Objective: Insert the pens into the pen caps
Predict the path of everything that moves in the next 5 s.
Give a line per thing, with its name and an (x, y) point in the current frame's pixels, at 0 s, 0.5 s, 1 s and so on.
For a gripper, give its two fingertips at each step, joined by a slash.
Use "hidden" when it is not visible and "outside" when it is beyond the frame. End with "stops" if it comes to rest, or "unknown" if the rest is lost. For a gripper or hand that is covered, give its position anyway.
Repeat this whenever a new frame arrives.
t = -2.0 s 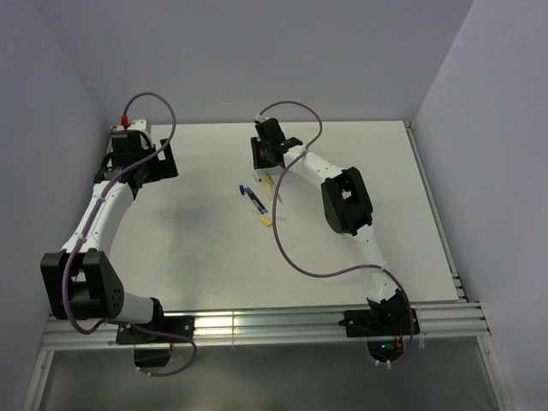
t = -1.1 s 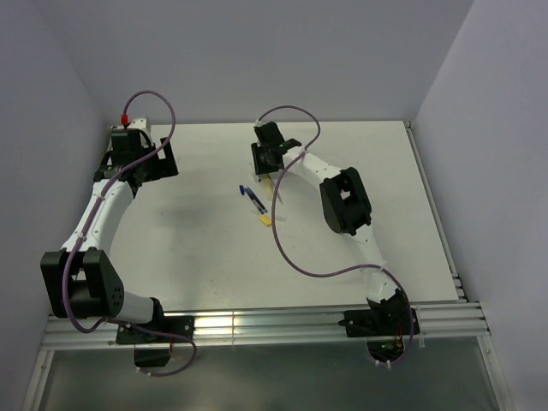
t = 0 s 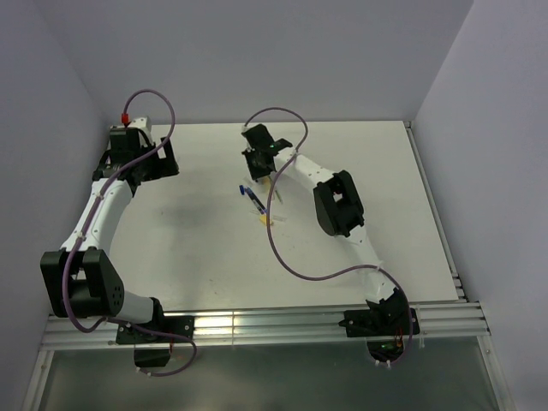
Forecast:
white marker with blue end: (251, 171) (249, 134) (237, 143) (226, 152) (221, 159) (227, 163) (229, 164) (284, 150) (305, 159) (315, 165) (315, 165)
robot's left gripper: (147, 172)/(176, 167) (148, 146)/(175, 139) (193, 141)/(200, 135) (210, 141)/(214, 139) (219, 141)/(219, 141) (227, 145)/(227, 145) (228, 147)/(230, 146) (202, 123)/(218, 122) (228, 171)/(244, 169) (232, 183)/(244, 181) (235, 188)/(241, 187)
robot's right gripper: (255, 177)/(255, 177) (251, 139)/(251, 139) (238, 143)/(238, 143) (221, 163)/(221, 163) (221, 164)/(221, 164) (220, 169)/(222, 166) (221, 170)/(221, 170) (270, 160)/(271, 160) (308, 165)/(310, 164) (313, 172)/(315, 171) (314, 172)/(316, 172)

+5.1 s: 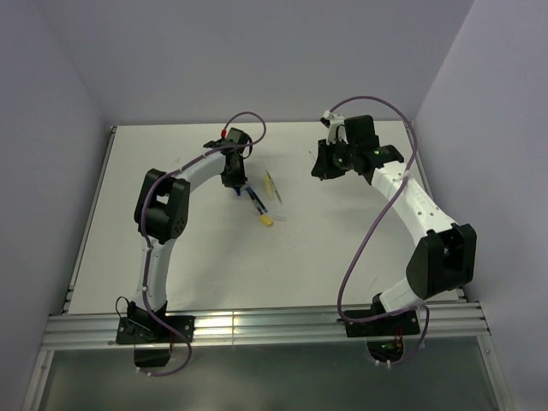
white marker with blue end: (315, 165) (313, 170) (310, 165) (296, 148) (250, 146) (236, 148) (234, 148) (235, 146) (236, 142) (238, 139) (245, 143)
blue marker cap: (237, 191) (235, 192) (235, 192) hidden (214, 110) (215, 115) (219, 120) (223, 122) (226, 120) (227, 119) (235, 123)
robot's left gripper: (235, 188)/(239, 187) (232, 191)/(239, 191) (235, 192)/(236, 192) (200, 95)/(202, 94) (214, 104)/(214, 104) (212, 109)/(212, 110) (219, 115)/(219, 115) (224, 120)/(223, 121) (225, 115)/(224, 115) (229, 118)/(229, 118) (237, 119)/(238, 118)
robot's right gripper: (313, 173)/(315, 172) (310, 177)/(312, 177) (309, 173)/(311, 172) (295, 154)/(296, 153) (239, 159)/(239, 158) (227, 160)/(227, 158) (227, 158)/(227, 157) (230, 156)/(230, 155) (227, 148)/(228, 147) (231, 147)/(232, 146) (238, 146)/(240, 145)

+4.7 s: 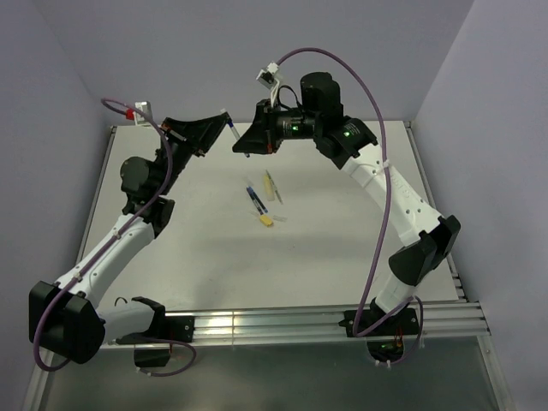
white marker with blue end: (239, 139) (248, 145) (272, 148) (326, 166) (365, 197) (361, 201) (360, 202) (360, 202) (360, 202) hidden hidden
blue marker cap: (228, 119) (238, 125) (265, 129) (297, 129) hidden hidden (358, 191) hidden hidden hidden hidden
robot's left gripper: (229, 118)/(230, 117) (238, 121)/(239, 121) (253, 129)/(254, 128) (206, 105)/(217, 105) (203, 125)/(218, 125) (205, 135)/(220, 134) (199, 143)/(218, 142) (207, 156)/(228, 153) (203, 154)/(224, 151) stops
robot's right gripper: (233, 145)/(233, 144) (241, 147)/(243, 146) (249, 147)/(250, 146) (333, 160)/(335, 159) (361, 212)/(363, 212) (356, 208)/(363, 208) (354, 193)/(372, 193) (300, 152)/(313, 146) (266, 191)/(277, 185) (263, 192)/(272, 188) (264, 197)/(271, 193)

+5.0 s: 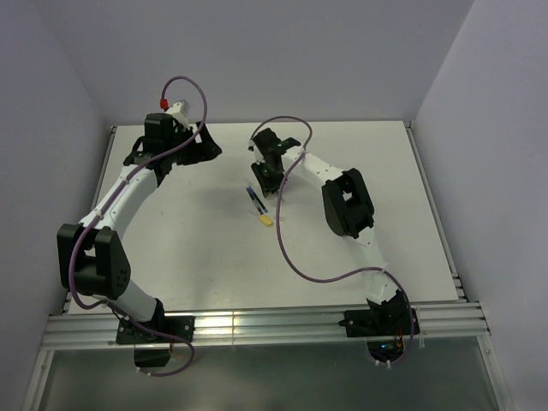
yellow highlighter: (269, 187) (266, 146) (250, 130) (242, 147) (241, 151) (244, 157) (245, 159) (247, 161) (248, 160) (249, 158) (287, 160)
robot's left gripper: (199, 155)/(220, 151) (197, 148)/(216, 143) (220, 136)/(235, 131) (235, 136)/(246, 130) (243, 136)/(243, 136) (249, 142)/(249, 142) (248, 143)/(247, 143) (247, 140)/(246, 140) (251, 144)/(251, 145) (249, 140)/(248, 140) (213, 121)/(224, 127)
robot's right gripper: (264, 196)/(271, 193) (267, 178)/(273, 176) (252, 138)/(258, 136) (242, 159)/(247, 157) (241, 159)/(246, 156) (236, 169)/(240, 165) (240, 179)/(241, 178) (241, 171)/(241, 170) (241, 165)/(241, 164) (242, 167)/(242, 167) (282, 164)/(282, 164)

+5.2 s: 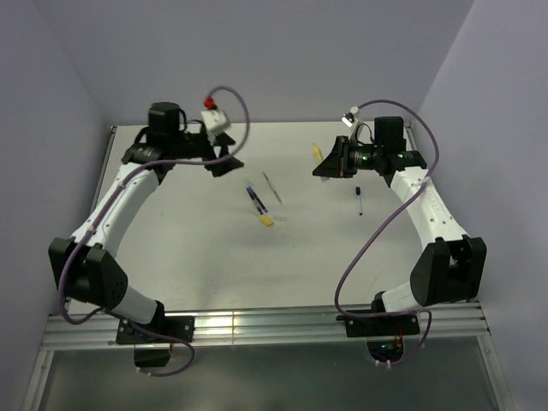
yellow highlighter: (320, 162) (337, 186) (337, 192) (336, 194) (330, 200) (307, 219) (289, 216) (274, 207) (270, 215) (272, 219) (273, 221)
yellow highlighter cap: (266, 220) (266, 220) (266, 220) (267, 221) (262, 215) hidden hidden (237, 183) (242, 187) (252, 198) (252, 199)
robot's left gripper: (236, 145)/(244, 165) (264, 213)/(255, 230) (270, 215)/(261, 229) (267, 221)/(263, 226) (264, 210)/(261, 216) (262, 205)/(259, 211) (244, 195)/(245, 201) (232, 177)/(235, 180) (245, 188)/(247, 189) (249, 195)/(250, 195) (249, 196)/(250, 196)
robot's right gripper: (313, 172)/(316, 172) (332, 196)/(335, 196) (333, 203)/(336, 202) (333, 204)/(336, 203) (329, 210)/(332, 209) (306, 234)/(308, 231) (285, 225)/(285, 223) (272, 223)/(272, 222) (269, 226)/(269, 226) (273, 233)/(272, 233) (274, 233)/(273, 233)

